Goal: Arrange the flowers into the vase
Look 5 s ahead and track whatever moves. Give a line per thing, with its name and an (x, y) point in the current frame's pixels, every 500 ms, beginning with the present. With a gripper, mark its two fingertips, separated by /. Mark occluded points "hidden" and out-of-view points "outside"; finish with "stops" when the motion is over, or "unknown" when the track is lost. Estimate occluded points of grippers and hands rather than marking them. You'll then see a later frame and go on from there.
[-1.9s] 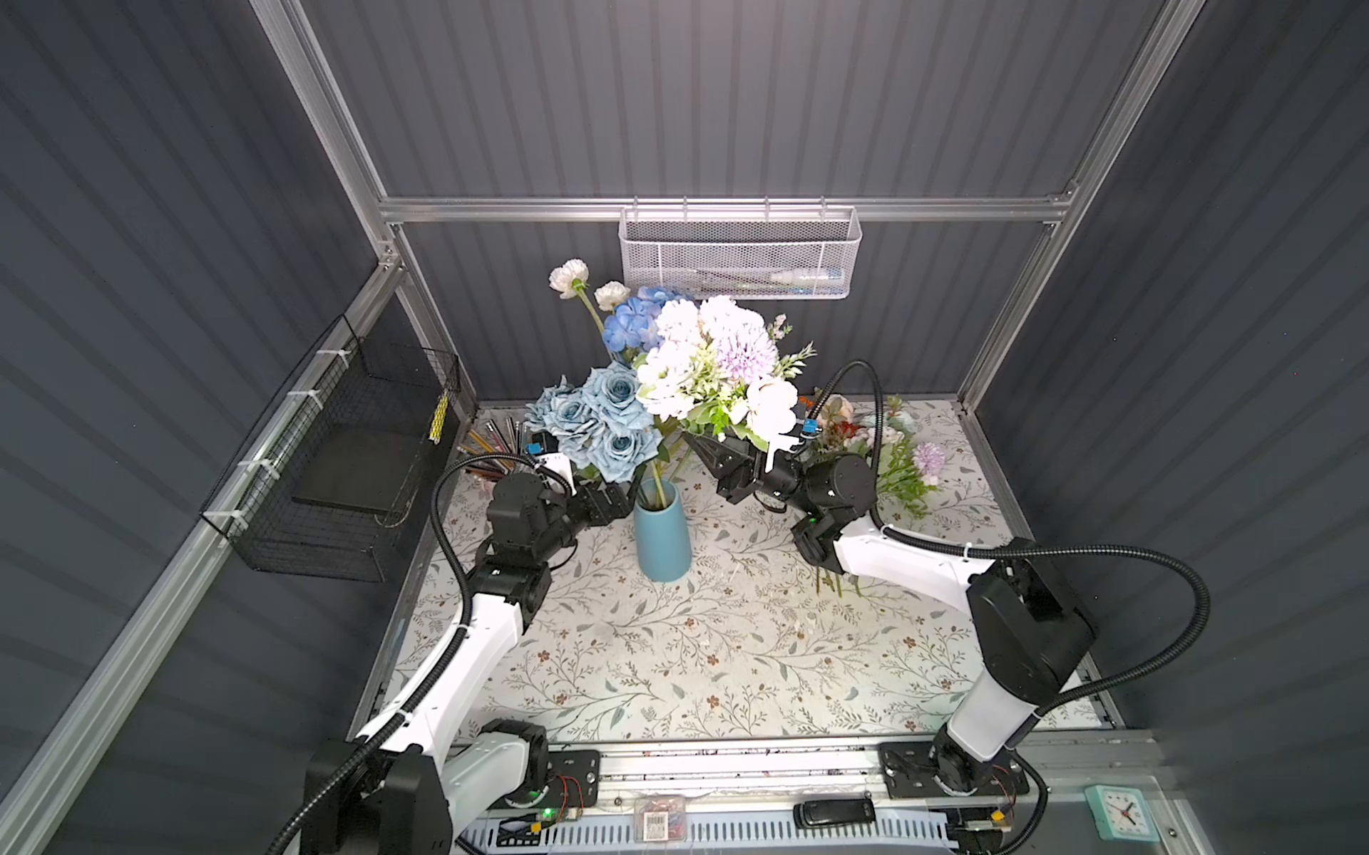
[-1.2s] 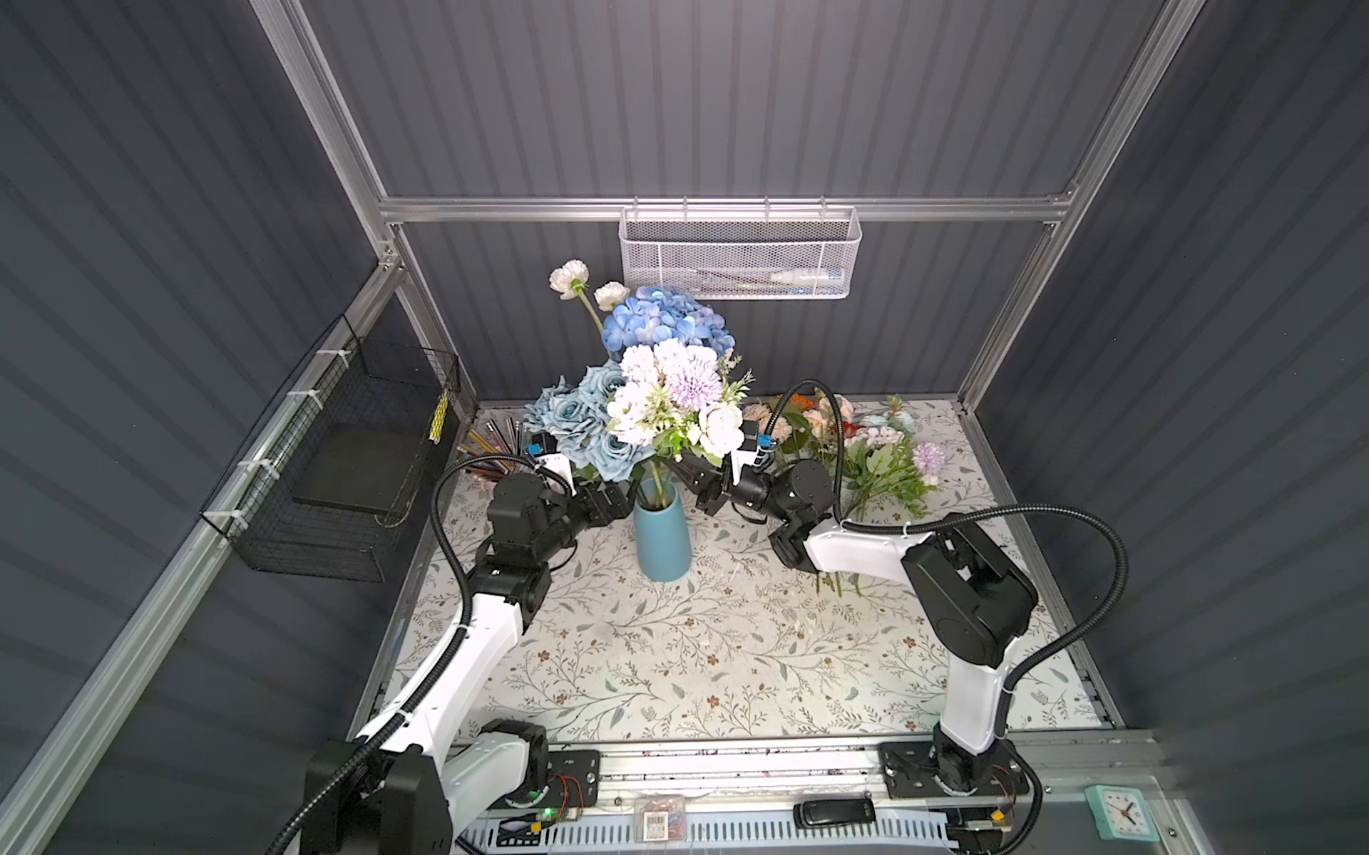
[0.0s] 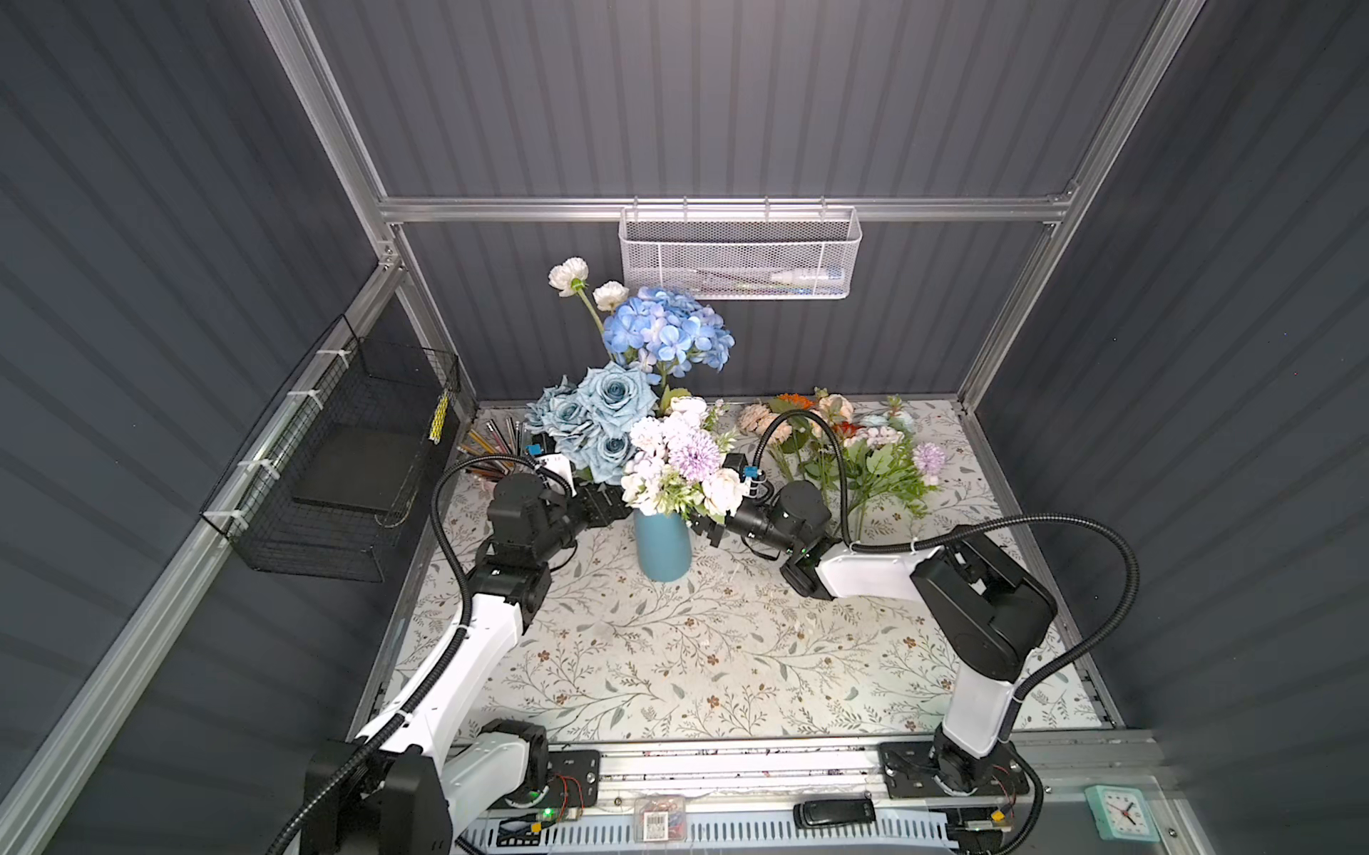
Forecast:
white and lilac bouquet: (678, 464) (673, 476) (651, 491) (649, 504) stops
robot's left gripper: (601, 475)/(639, 469) (601, 476)/(639, 469) (601, 477)/(640, 469) (602, 480)/(641, 471) (597, 505)/(640, 498) (593, 519)/(638, 515) (580, 512)/(627, 505) (569, 509)/(619, 501) (540, 510)/(596, 497) (547, 525)/(600, 512) (551, 524)/(604, 513)
robot's right gripper: (662, 499)/(671, 480) (676, 510)/(687, 487) (658, 514)/(666, 493) (677, 527)/(689, 506) (727, 507)/(758, 482) (789, 492)/(838, 481) (787, 480)/(820, 479) (777, 480)/(802, 479) (780, 494)/(802, 492) (785, 502)/(802, 500) (791, 501)/(793, 501)

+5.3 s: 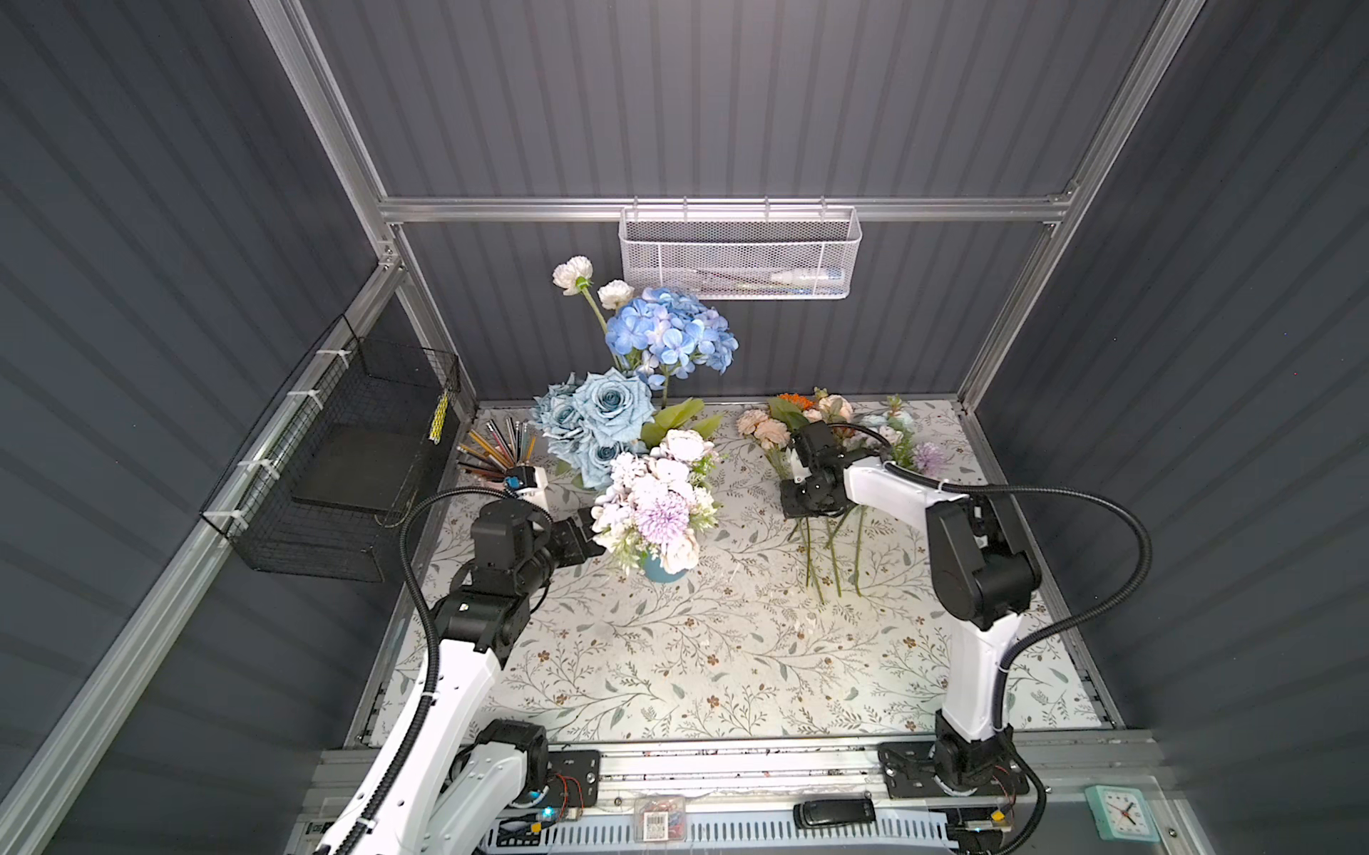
white and lilac bouquet: (655, 504) (655, 504) (653, 504) (655, 500) (671, 488) stops
cream peony stem with yellow bud: (781, 475) (780, 450) (790, 428) (806, 406) (837, 373) (869, 340) (820, 315) (717, 336) (650, 386) (593, 440) (573, 463)
robot's left gripper: (553, 522)/(605, 511) (559, 524)/(610, 513) (581, 550)/(632, 545) (620, 546)/(666, 549) (624, 505)/(668, 503) (635, 496)/(677, 494) (637, 494)/(680, 494) (626, 506)/(670, 508) (614, 528)/(662, 529) (585, 535)/(640, 535) (553, 525)/(607, 511)
robot's right gripper: (791, 507)/(793, 507) (783, 496)/(785, 496) (789, 469)/(790, 470) (791, 465)/(793, 466) (778, 470)/(779, 470) (809, 445)/(810, 444) (788, 435)/(790, 433) (688, 482)/(689, 478) (616, 491)/(616, 487) (606, 495)/(607, 490) (619, 498)/(619, 493)

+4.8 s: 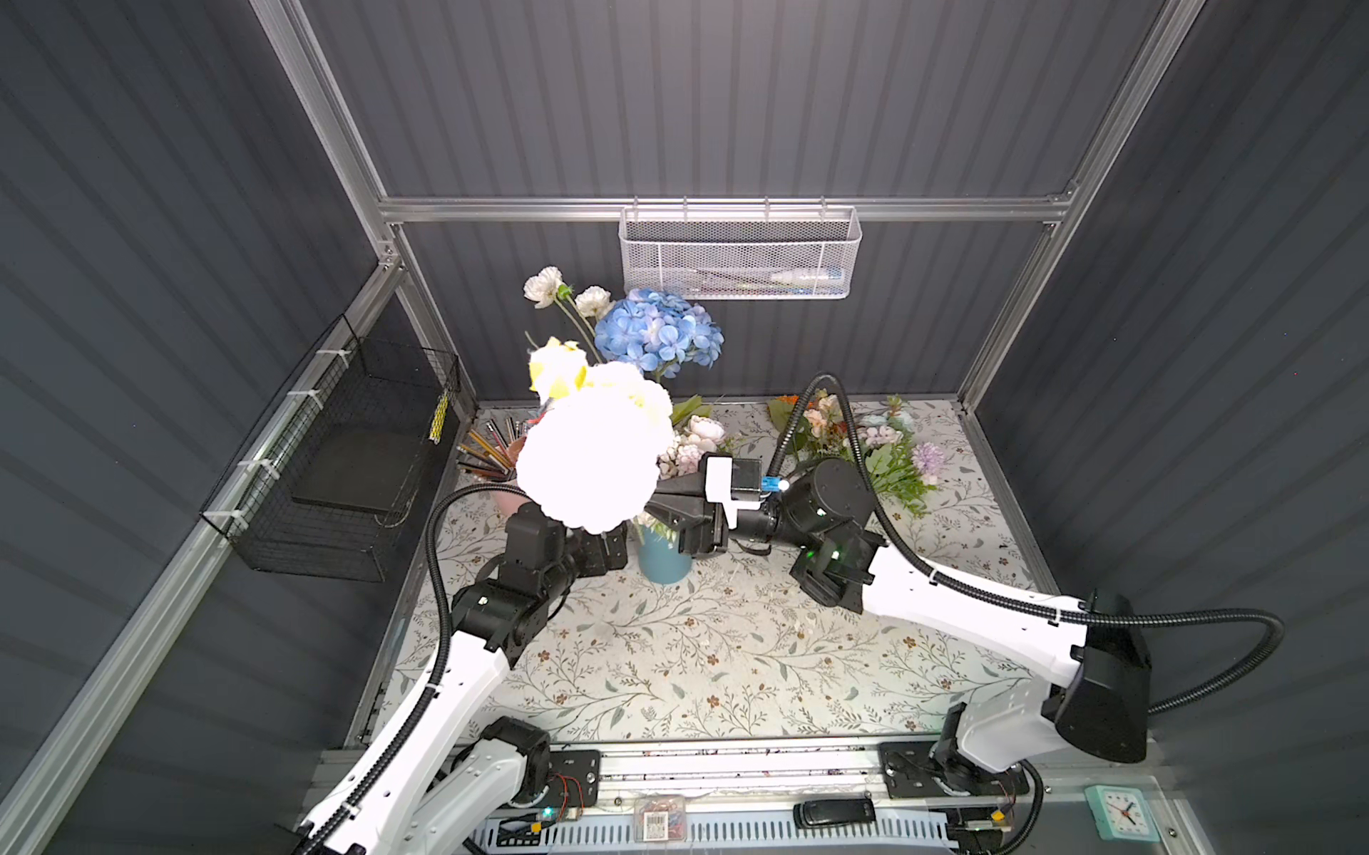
cream peony stem with yellow bud: (599, 447) (526, 500) (506, 518) (526, 483) (537, 455) (548, 434) (552, 429) (561, 427) (603, 444) (627, 460) (625, 469)
stem with two small white blooms: (590, 346) (590, 346) (590, 346) (588, 346) (585, 350) (578, 353) stops
robot's left gripper: (568, 533)/(623, 526) (557, 511)/(609, 496) (559, 505)/(610, 490) (563, 502)/(613, 490) (570, 496)/(613, 496) (554, 458)/(600, 471) (582, 435)/(600, 441) (595, 450)/(600, 452) (638, 471)/(645, 473) (650, 489)/(659, 493) (621, 484)/(676, 502)
robot's right gripper: (621, 496)/(622, 491) (585, 508)/(585, 503) (586, 507)/(586, 503) (599, 491)/(600, 487) (608, 485)/(609, 481) (613, 478)/(615, 475) (620, 484)/(621, 481) (628, 518)/(653, 468) (666, 495)/(700, 444) (708, 474)/(747, 434) (743, 481)/(791, 445)

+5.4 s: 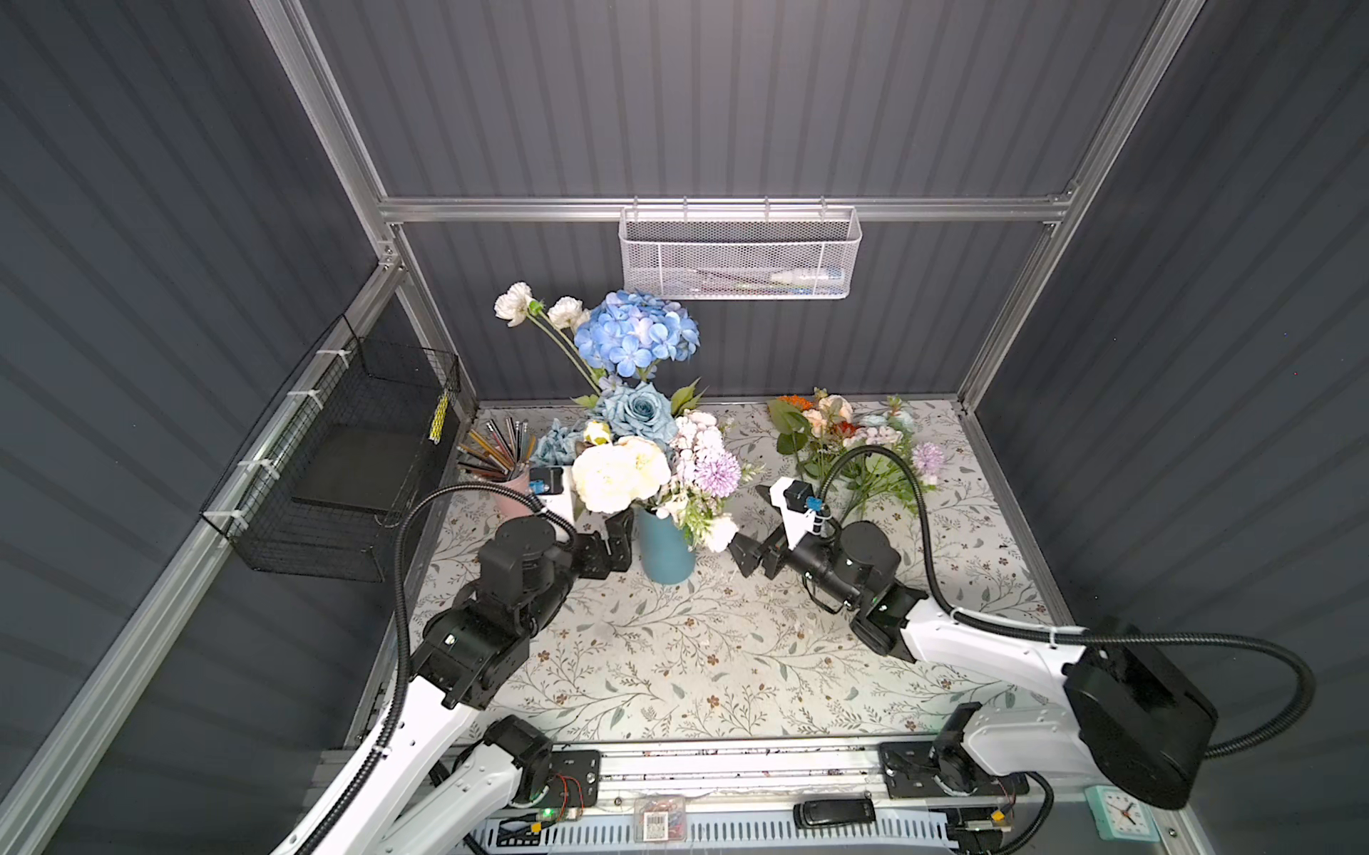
white and lilac bouquet: (695, 481) (697, 482) (691, 479) (681, 473) (688, 476) (699, 483) (704, 481) (706, 477) (735, 456) (741, 421) (725, 393)
cream peony stem with yellow bud: (622, 477) (619, 477) (618, 477) (602, 469) (615, 472) (624, 478) (635, 487) (637, 489) (658, 449) (655, 408) (643, 391)
teal vase: (665, 537) (665, 537) (667, 538) (663, 539) (665, 539) (671, 543) (682, 545) (685, 544) (721, 535) (727, 499) (716, 461)
blue hydrangea stem: (640, 363) (640, 363) (640, 363) (626, 359) (643, 361) (656, 365) (647, 370) (646, 369) (680, 355) (684, 308) (676, 284)
dusty blue rose bunch: (612, 436) (612, 438) (612, 438) (598, 432) (611, 434) (620, 440) (624, 444) (627, 443) (660, 417) (662, 374) (653, 353)
stem with two small white blooms: (573, 357) (573, 357) (573, 357) (563, 359) (579, 353) (590, 355) (578, 365) (578, 367) (621, 360) (625, 314) (619, 283)
robot's left gripper: (570, 510)/(631, 513) (563, 547)/(621, 539) (578, 532)/(634, 523) (571, 530)/(628, 520) (568, 532)/(625, 523) (574, 511)/(629, 500) (593, 503)/(646, 497) (591, 501)/(645, 496) (562, 501)/(618, 490) (556, 505)/(613, 492) (561, 515)/(616, 502)
robot's right gripper: (718, 527)/(756, 489) (672, 542)/(704, 503) (648, 529)/(679, 489) (638, 520)/(663, 486) (645, 521)/(669, 489) (654, 528)/(677, 495) (655, 528)/(681, 491) (657, 523)/(680, 490) (691, 505)/(717, 477) (698, 465)/(727, 437) (677, 419)/(707, 392)

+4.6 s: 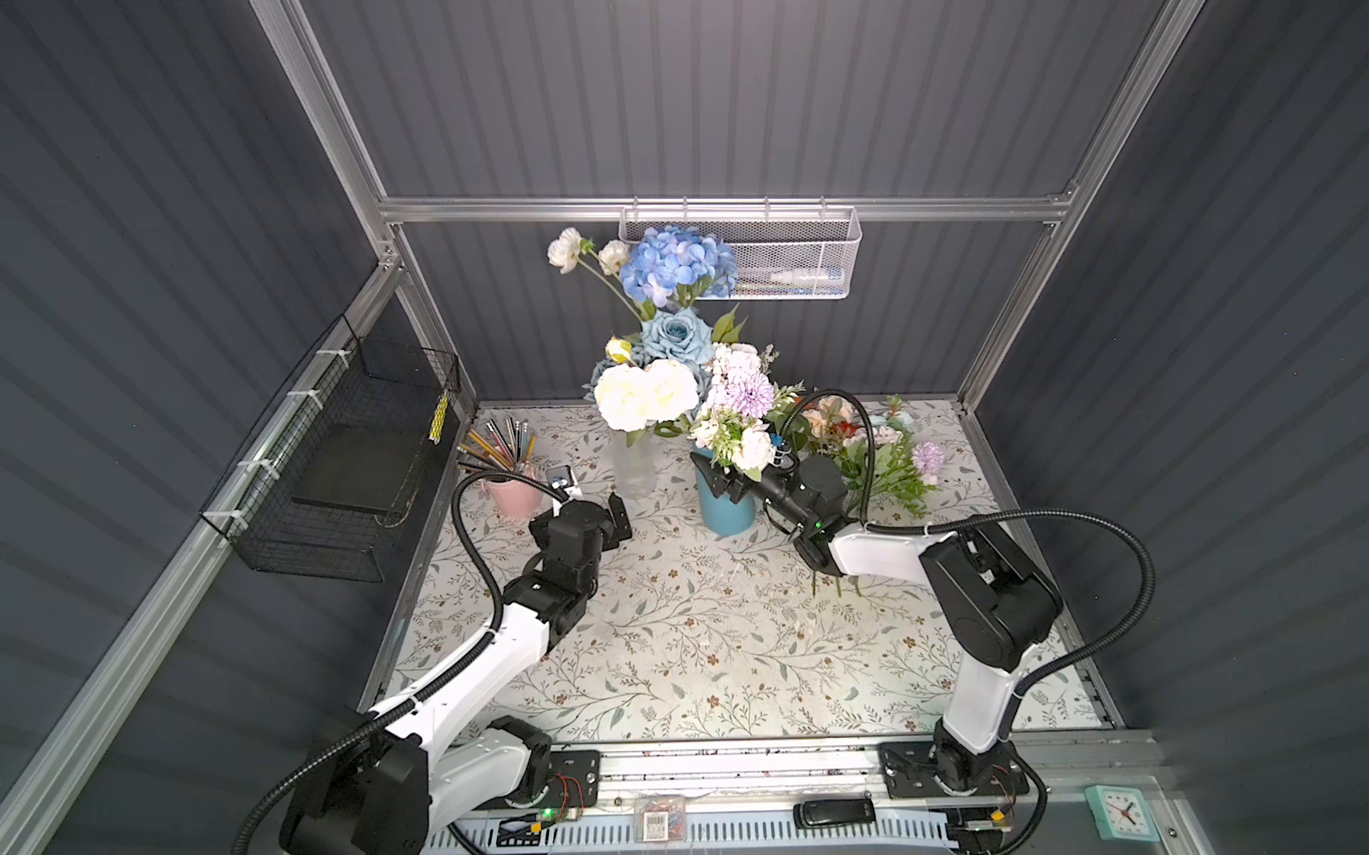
white and lilac bouquet: (740, 413) (721, 388) (723, 394) (733, 402) (747, 409) stops
cream peony stem with yellow bud: (652, 400) (641, 388) (649, 398) (660, 404) (675, 402) (686, 404) stops
teal vase: (725, 489) (714, 454) (712, 450) (715, 454) (721, 466) stops
blue hydrangea stem: (682, 295) (675, 282) (683, 289) (696, 295) (709, 300) stops
dusty blue rose bunch: (659, 363) (651, 350) (658, 356) (668, 361) (681, 362) stops
stem with two small white blooms: (622, 301) (619, 279) (624, 283) (636, 287) (649, 293) stops
robot's left gripper: (556, 510)/(612, 496) (563, 517)/(618, 504) (570, 511)/(625, 499) (581, 500)/(635, 489) (584, 494)/(638, 484) (586, 496)/(640, 487) (588, 496)/(641, 487) (600, 466)/(652, 460) (601, 444)/(650, 438) (611, 430)/(652, 426) (613, 430)/(648, 428)
robot's right gripper: (692, 452)/(721, 423) (678, 416)/(708, 390) (680, 417)/(710, 394) (688, 426)/(719, 404) (698, 436)/(729, 414) (707, 447)/(738, 427) (711, 459)/(744, 441) (734, 491)/(768, 478) (775, 502)/(817, 499) (797, 505)/(841, 507) (825, 486)/(871, 491)

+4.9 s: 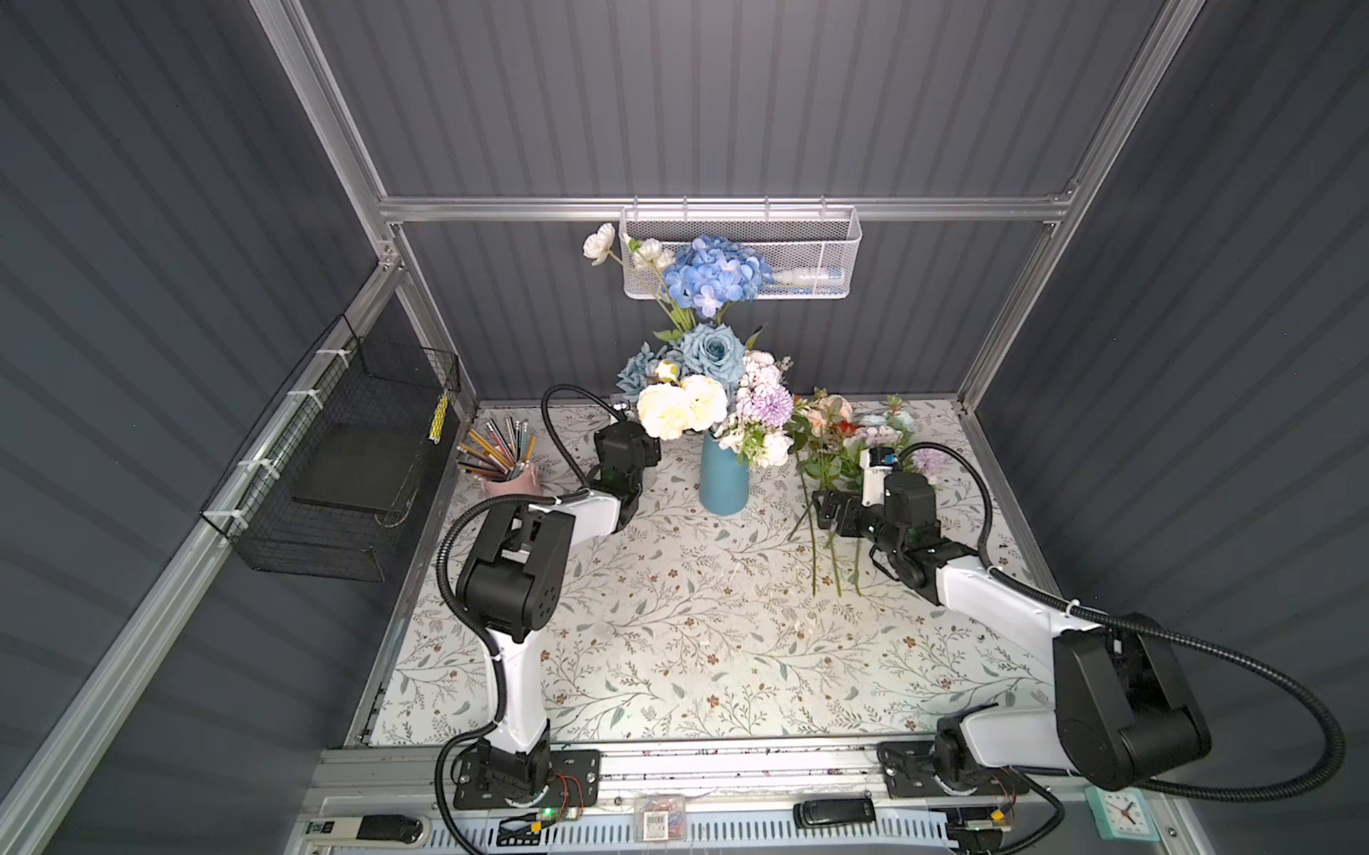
clear glass vase: (629, 453) (629, 479) (665, 528) (680, 534) (682, 534) (676, 534) stops
peach rose stem with leaves: (834, 466) (834, 466) (834, 466) (834, 466) (834, 466) (834, 466) (834, 466) (834, 466) (839, 462) (860, 432) (872, 321)
robot's left gripper: (614, 427)/(649, 425) (609, 464)/(646, 461) (646, 503)/(683, 504) (665, 510)/(703, 515) (657, 524)/(709, 530) (636, 523)/(691, 524) (632, 516)/(688, 514) (620, 522)/(677, 519) (590, 476)/(648, 467) (605, 451)/(661, 444) (573, 442)/(625, 427)
robot's right gripper: (815, 494)/(860, 498) (853, 474)/(900, 487) (864, 495)/(899, 512) (857, 510)/(874, 520) (844, 504)/(858, 514) (842, 503)/(857, 514) (823, 478)/(840, 485) (819, 499)/(830, 503) (829, 497)/(831, 497) (848, 471)/(850, 471) (873, 409)/(874, 409)

